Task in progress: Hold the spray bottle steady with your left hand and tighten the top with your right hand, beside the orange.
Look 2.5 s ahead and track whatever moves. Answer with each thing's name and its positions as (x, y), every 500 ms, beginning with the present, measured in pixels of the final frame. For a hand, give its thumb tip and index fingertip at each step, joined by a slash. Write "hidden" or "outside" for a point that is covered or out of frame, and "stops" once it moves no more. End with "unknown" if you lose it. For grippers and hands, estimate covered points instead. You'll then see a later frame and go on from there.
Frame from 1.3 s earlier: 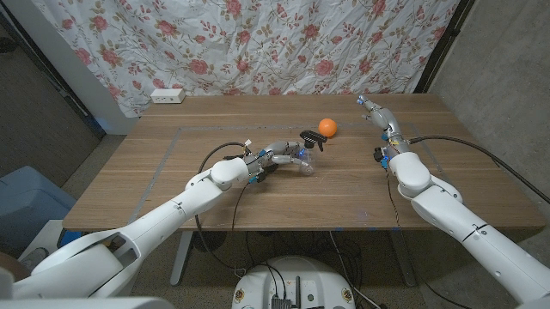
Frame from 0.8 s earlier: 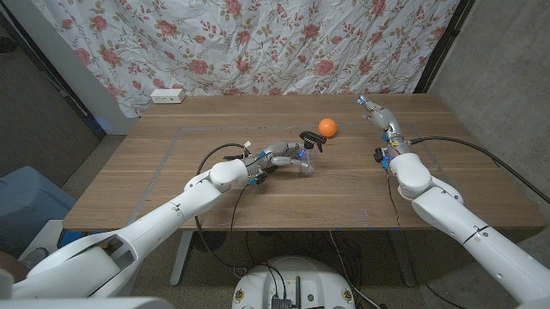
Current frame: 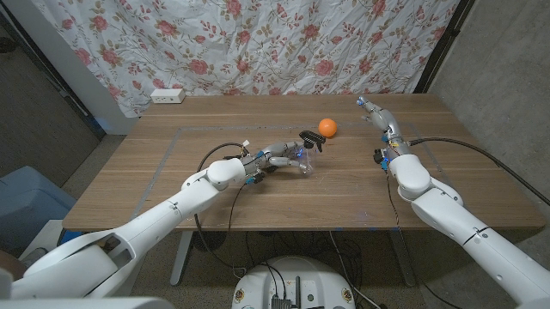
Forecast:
left robot hand: (300, 164)/(302, 147) (298, 160)/(300, 141) (297, 156)/(299, 135) (290, 149)/(291, 128) (279, 139)/(280, 122) (270, 132)/(269, 118)

